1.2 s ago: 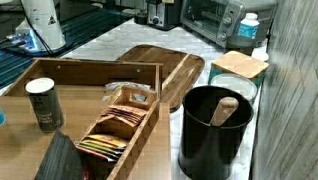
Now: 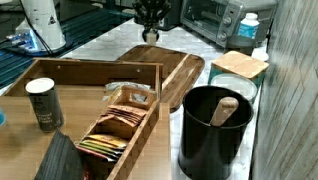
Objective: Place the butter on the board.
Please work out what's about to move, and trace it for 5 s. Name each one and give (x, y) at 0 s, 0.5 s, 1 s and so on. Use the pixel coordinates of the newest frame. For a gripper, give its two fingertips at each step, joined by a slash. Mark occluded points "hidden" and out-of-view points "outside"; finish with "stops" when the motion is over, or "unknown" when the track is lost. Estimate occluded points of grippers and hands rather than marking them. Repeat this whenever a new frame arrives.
stick of butter: (151, 37) (149, 44) (147, 50) (149, 53) (153, 53) stops
black robot gripper: (146, 41)/(157, 41) (144, 47)/(155, 47) (142, 53)/(153, 53) (141, 54)/(156, 54) (140, 51)/(162, 51) stops

